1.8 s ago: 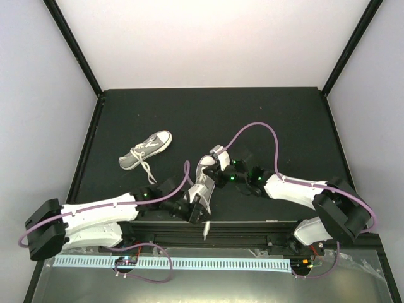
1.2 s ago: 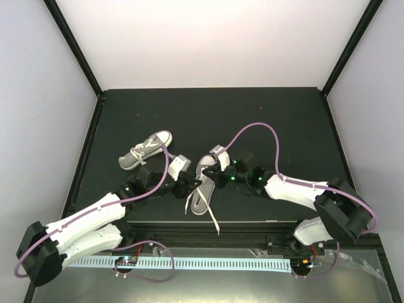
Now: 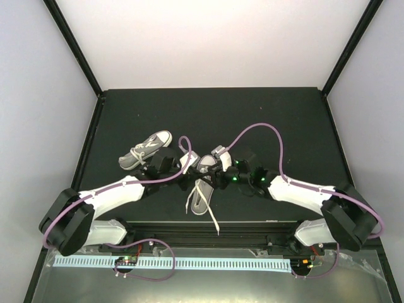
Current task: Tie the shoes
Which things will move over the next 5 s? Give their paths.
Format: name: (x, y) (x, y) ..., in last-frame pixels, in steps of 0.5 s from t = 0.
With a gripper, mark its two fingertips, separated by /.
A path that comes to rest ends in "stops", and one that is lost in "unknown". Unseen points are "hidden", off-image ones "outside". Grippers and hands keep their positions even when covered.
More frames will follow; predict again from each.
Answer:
white shoelace: (201, 192) (201, 192) (201, 192) (202, 191) (203, 187) (202, 183) stops
left gripper: (203, 174)/(201, 177) (202, 174)/(201, 177) (201, 174)/(200, 177) (201, 174)/(200, 177) (201, 178)/(199, 181) (200, 184)/(199, 187) (201, 189)/(199, 192) (198, 185)/(195, 189) (193, 183)/(191, 188) (191, 188)/(189, 193) (188, 201)/(185, 207)
right gripper: (203, 173)/(203, 179) (205, 191)/(205, 196) (207, 207)/(206, 210) (207, 205)/(207, 208) (212, 190)/(212, 193) (207, 179)/(208, 182) (204, 181)/(205, 184) stops

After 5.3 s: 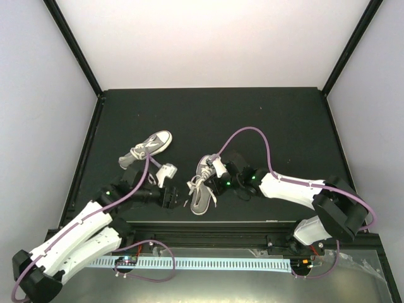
left gripper: (184, 199)/(182, 203) (191, 182)/(189, 187) (193, 177)/(191, 181) (191, 180)/(190, 185) (192, 179)/(190, 183) (192, 177)/(191, 181) (193, 178)/(192, 182) (195, 181)/(194, 185) (196, 181)/(194, 187) (193, 177)/(191, 184) (187, 170)/(185, 175)
right gripper: (205, 182)/(206, 185) (205, 181)/(205, 184) (205, 181)/(205, 184) (203, 181)/(204, 184) (201, 181)/(202, 184) (198, 181)/(199, 184) stops

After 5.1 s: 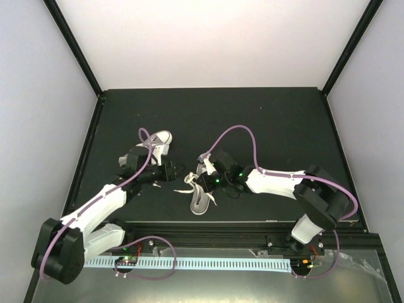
left gripper: (185, 167)/(183, 172) (183, 175)/(182, 180) (191, 174)/(189, 179) (192, 172)/(191, 177) (194, 171)/(192, 176) (195, 170)/(194, 174) (195, 171)/(194, 175) (195, 171)/(194, 176) (195, 172)/(194, 177) (197, 176)/(195, 180) (197, 177)/(196, 181)

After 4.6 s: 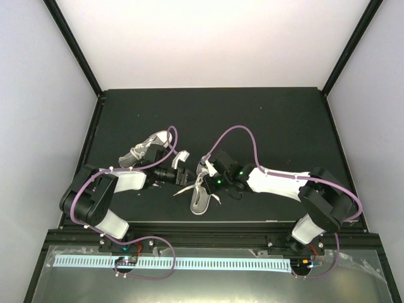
right gripper: (201, 183)/(202, 186) (201, 183)/(202, 186) (200, 183)/(201, 186) (199, 183)/(200, 186) (200, 185)/(201, 188) (200, 185)/(202, 189) (202, 184)/(203, 188) (203, 181)/(204, 184) (199, 185)/(200, 188) (195, 188)/(196, 192) (199, 184)/(201, 188)

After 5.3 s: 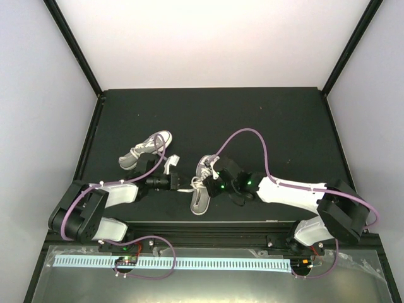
left gripper: (191, 181)/(190, 184) (184, 182)/(183, 184) (179, 182)/(178, 184) (180, 175)/(180, 180) (188, 181)/(187, 187) (189, 179)/(188, 184) (188, 178)/(188, 183) (187, 177)/(187, 182) (188, 178)/(188, 183) (190, 177)/(189, 184) (192, 177)/(190, 183)
right gripper: (203, 181)/(204, 184) (210, 178)/(211, 181) (215, 178)/(216, 182) (212, 184)/(214, 188) (212, 187)/(214, 192) (207, 179)/(210, 185) (205, 177)/(207, 183) (207, 177)/(208, 181) (221, 177)/(221, 181) (221, 182)/(222, 187) (213, 189)/(214, 194)

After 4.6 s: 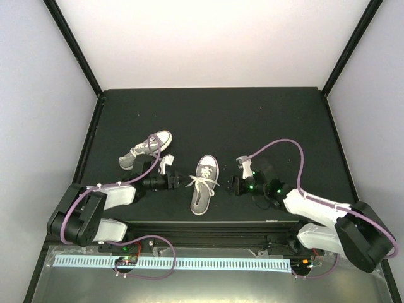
gray canvas sneaker: (205, 184) (205, 184) (205, 184) (205, 184) (205, 184) (205, 184) (205, 184) (205, 184) (205, 184) (211, 179) (228, 158)
white shoelace: (203, 181) (203, 181) (203, 180) (204, 180) (204, 179) (203, 179) (203, 180) (203, 180) (203, 180) (209, 175) (226, 154)
left gripper: (190, 176)/(189, 184) (192, 177)/(191, 183) (193, 176)/(192, 181) (191, 174)/(190, 178) (190, 171)/(189, 174) (186, 166)/(186, 170) (182, 161)/(183, 166) (178, 157)/(179, 163) (174, 157)/(176, 163) (171, 155)/(173, 161) (164, 147)/(166, 153)
right gripper: (220, 183)/(222, 189) (211, 191)/(213, 196) (209, 193)/(211, 198) (212, 192)/(213, 197) (215, 192)/(216, 196) (209, 189)/(209, 194) (201, 185)/(202, 192) (193, 184)/(195, 191) (189, 190)/(196, 195) (198, 186)/(205, 190) (218, 164)/(226, 169)

